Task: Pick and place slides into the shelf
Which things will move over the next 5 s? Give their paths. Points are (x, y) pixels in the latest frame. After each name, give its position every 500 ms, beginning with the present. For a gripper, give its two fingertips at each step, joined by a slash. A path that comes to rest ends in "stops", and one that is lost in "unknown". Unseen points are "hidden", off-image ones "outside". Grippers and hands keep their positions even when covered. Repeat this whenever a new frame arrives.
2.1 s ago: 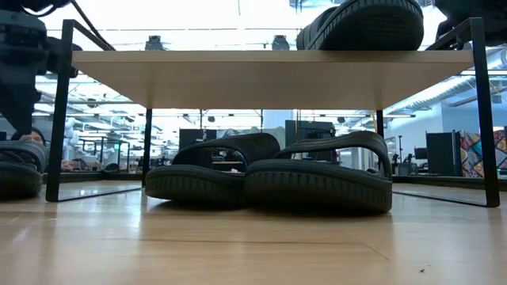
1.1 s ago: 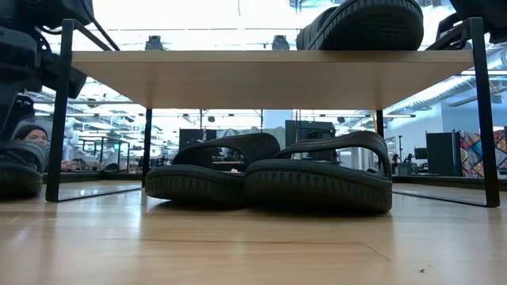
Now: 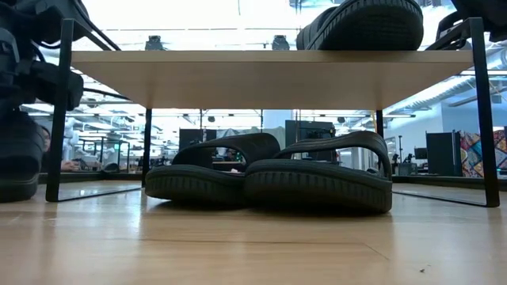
black slide sandal: (13, 158) (19, 89) (54, 9) hidden hidden hidden (204, 15) (213, 18) (218, 20) (229, 23) (235, 28)
robot's left gripper: outside outside outside outside outside outside outside (209, 16)/(209, 16) (210, 15)/(210, 15) (219, 23)/(219, 22) (230, 44)/(227, 36)

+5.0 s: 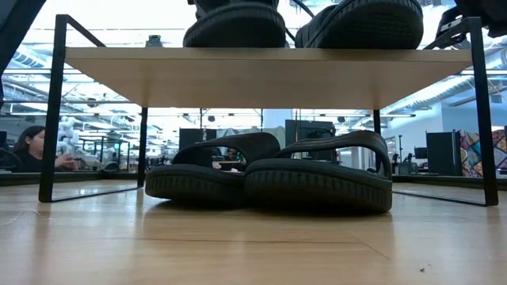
black slide sandal: (235, 28) (235, 28) (230, 37) (221, 32) (221, 32) (221, 32) (221, 32) (230, 32) (239, 32) (243, 32) (243, 32)
black slide sandal: (360, 25) (360, 25) (352, 29) (352, 29) (352, 29) (352, 29) (352, 29) (360, 30) (368, 30) stops
wooden shelf with black metal frame: (266, 97) (266, 97) (263, 101) (263, 101) (263, 101) (263, 101) (263, 101) (270, 101) (276, 101) stops
robot's left gripper: (230, 44)/(227, 36) (234, 61)/(222, 29) (232, 64)/(214, 27) (233, 41)/(216, 13) (185, 14)/(184, 12) (98, 62)/(98, 62) (81, 87)/(81, 87) (89, 74)/(89, 74) (76, 89)/(76, 89) (69, 91)/(69, 91) (82, 85)/(82, 85)

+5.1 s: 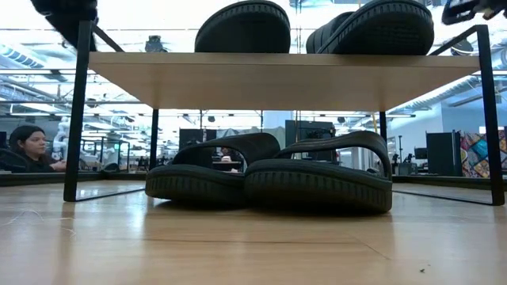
robot's left gripper: (102, 73)/(102, 73) (143, 16)/(143, 16) outside (161, 1)/(161, 1) outside outside outside outside (99, 33)/(98, 33) (248, 47)/(248, 47) (301, 67)/(301, 67)

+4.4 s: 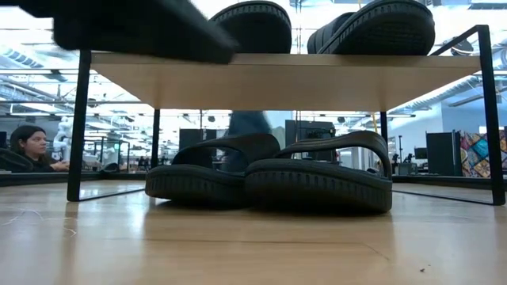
robot's left gripper: (222, 55)/(221, 55) (299, 71)/(299, 71) (286, 70)/(286, 70) (270, 71)/(270, 71) (256, 107)/(256, 107) (267, 174)/(267, 174) (285, 178)/(286, 178) (287, 182)/(287, 182) (227, 186)/(227, 186) (108, 185)/(108, 185) (139, 190)/(139, 190)

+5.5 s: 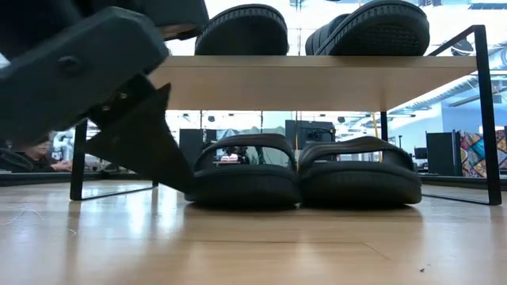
robot's left gripper: (195, 185)/(195, 185) (156, 177)/(156, 177) outside outside outside outside (157, 25)/(157, 25) (93, 81)/(93, 81) (77, 129)/(77, 129) (82, 129)/(82, 129) (91, 114)/(91, 114)

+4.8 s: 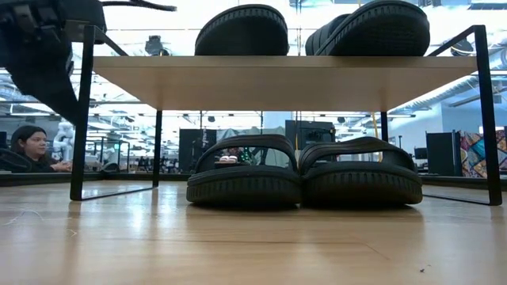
robot's left gripper: (82, 122)/(82, 122) (93, 116)/(93, 116) (84, 130)/(84, 130) (91, 103)/(91, 103) (139, 10)/(139, 10) outside (147, 4)/(147, 4) (120, 12)/(120, 12) (114, 45)/(114, 45) (109, 75)/(109, 75) (107, 72)/(107, 72)
robot's right gripper: outside outside outside outside outside outside outside outside (423, 20)/(423, 20) (419, 40)/(419, 40) (418, 50)/(418, 50)

